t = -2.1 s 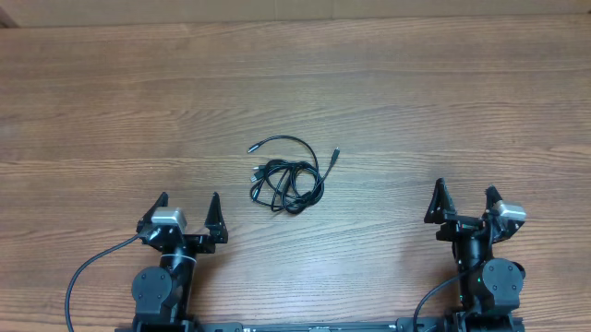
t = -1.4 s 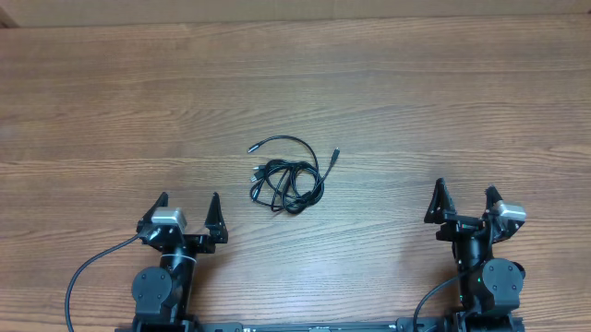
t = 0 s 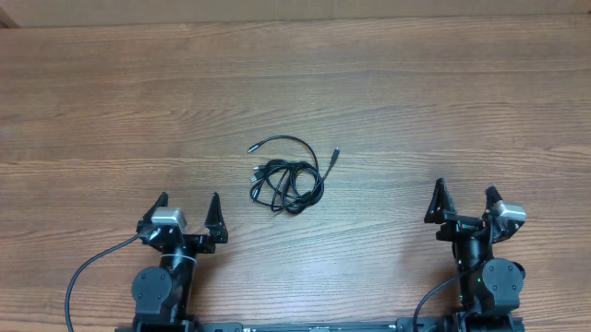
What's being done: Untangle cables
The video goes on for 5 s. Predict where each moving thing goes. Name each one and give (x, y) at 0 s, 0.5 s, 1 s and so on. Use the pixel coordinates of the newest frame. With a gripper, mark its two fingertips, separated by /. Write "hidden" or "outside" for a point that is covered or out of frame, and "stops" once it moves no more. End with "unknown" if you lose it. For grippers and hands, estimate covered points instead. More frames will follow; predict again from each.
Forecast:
robot's left gripper: (168, 195)/(215, 195) (168, 195)/(215, 195) (169, 195)/(216, 195) (176, 196)/(223, 199) (169, 194)/(219, 200) (175, 175)/(225, 181) (180, 172)/(228, 177) (178, 171)/(227, 177) (176, 163)/(227, 170) (179, 162)/(229, 171) (225, 161)/(268, 176)

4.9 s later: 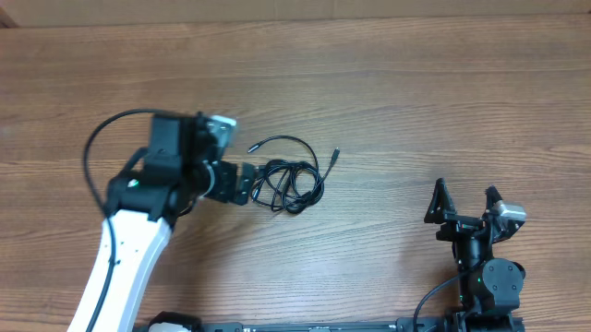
tangled black cable bundle: (291, 180) (291, 180) (291, 180) (291, 180) (289, 181) (284, 185) (283, 188) (285, 169) (293, 140) (311, 136) (327, 128)
robot's left gripper: (212, 164)/(256, 176) (237, 162)/(279, 176) (237, 171)/(278, 180) (237, 172)/(277, 178) (240, 181)/(275, 186) (251, 182)/(264, 184) (259, 181)/(260, 181) (270, 160)/(271, 160) (282, 121)/(282, 121) (295, 122)/(295, 122) (309, 118)/(309, 118)

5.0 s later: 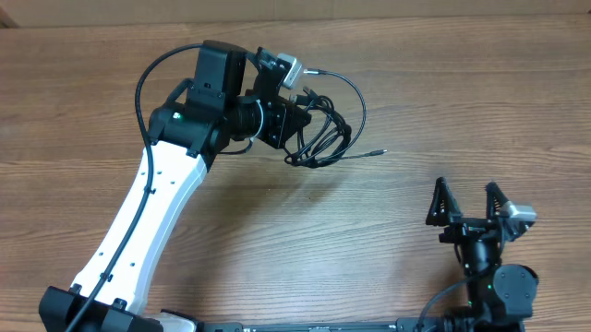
tangled black cable bundle: (327, 128) (334, 128) (335, 130) (331, 132) (327, 147) (334, 146) (346, 149) (351, 156) (350, 164) (350, 172) (355, 171)
robot's left gripper: (309, 118)/(309, 118) (317, 118)/(318, 118) (319, 119)/(320, 119) (316, 121)/(316, 121) (313, 131)/(313, 131) (321, 136)/(321, 136) (346, 144)/(346, 145) (349, 147)/(349, 147) (349, 145)/(349, 146) (339, 135)/(339, 135) (324, 126)/(324, 126)
robot's right gripper: (442, 181)/(488, 185) (437, 189)/(481, 188) (385, 170)/(414, 174) (376, 166)/(400, 170) (372, 165)/(392, 156) (355, 178)/(373, 153) (354, 174)/(377, 147) (361, 165)/(389, 141) (368, 156)/(370, 154) (368, 165)/(368, 165) (373, 169)/(373, 169)

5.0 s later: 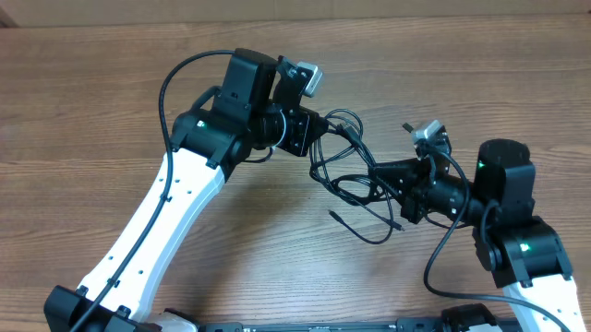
tangled black cable bundle: (355, 171) (358, 168) (362, 161) (327, 155) (313, 154) (331, 147) (347, 135) (353, 131) (354, 141) (358, 147) (356, 152)
robot's left gripper: (324, 126)/(324, 126) (320, 128)/(320, 128) (318, 128)/(318, 128) (307, 126)/(307, 126) (307, 126)/(307, 126) (319, 123)/(319, 123) (340, 93)/(341, 93) (343, 85)/(343, 85) (347, 89)/(347, 89) (351, 94)/(351, 94) (330, 115)/(353, 88)
robot's right gripper: (373, 169)/(373, 169) (371, 160)/(371, 160) (387, 143)/(388, 142) (419, 137)/(419, 137) (401, 145)/(442, 142) (376, 163)/(415, 151) (361, 175)/(391, 164) (354, 180)/(382, 165) (357, 181)/(388, 156) (373, 168)/(378, 164) (374, 168)/(376, 167)

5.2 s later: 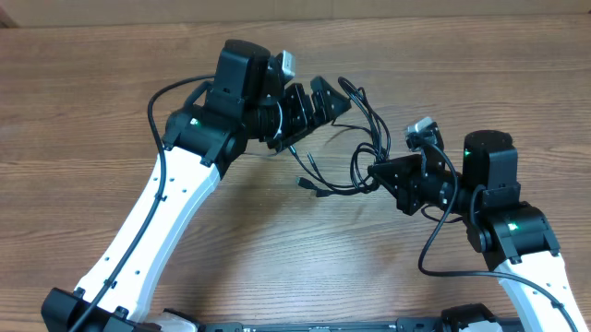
tangled black cable bundle: (356, 153) (345, 154) (344, 154) (340, 158) (340, 158) (337, 155) (337, 154) (339, 154) (338, 156) (337, 158) (336, 164)
robot's left gripper: (313, 128)/(349, 105) (321, 127)/(346, 138) (339, 146)/(344, 157) (336, 133)/(350, 168) (347, 153)/(347, 153) (341, 139)/(341, 139) (333, 138)/(333, 138) (311, 123)/(311, 123) (280, 108)/(284, 108) (314, 123)/(322, 130) (337, 139)/(342, 149)
robot's right gripper: (372, 167)/(373, 166) (362, 164)/(362, 164) (357, 162)/(358, 161) (354, 168)/(354, 168) (355, 168)/(355, 168) (360, 157)/(360, 157) (368, 156)/(368, 156) (407, 168)/(408, 168) (431, 168)/(431, 168) (374, 151)/(374, 151) (358, 157)/(358, 157)

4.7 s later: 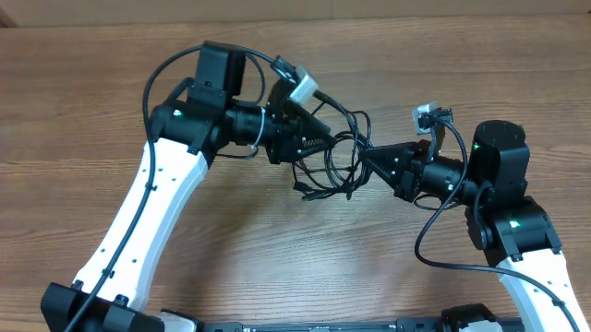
tangled black cable bundle: (337, 159) (336, 166) (338, 167) (337, 173) (337, 179) (330, 178) (315, 173) (316, 172) (327, 173) (336, 175) (340, 179)
robot's left gripper: (331, 134)/(336, 143) (334, 138)/(339, 147) (323, 126)/(343, 154) (338, 144)/(343, 162) (342, 157)/(342, 157) (337, 157)/(337, 157) (313, 146)/(313, 146) (322, 148)/(322, 148) (331, 146)/(331, 146) (351, 154)/(351, 154) (355, 157)/(356, 157)
robot's right gripper: (363, 153)/(363, 153) (356, 158)/(356, 158) (355, 164)/(355, 164) (354, 166)/(354, 166) (353, 165)/(354, 161) (348, 175)/(360, 150) (353, 158)/(377, 147) (339, 169)/(359, 156) (344, 163)/(361, 155) (351, 158)/(368, 150) (358, 156)/(372, 149)

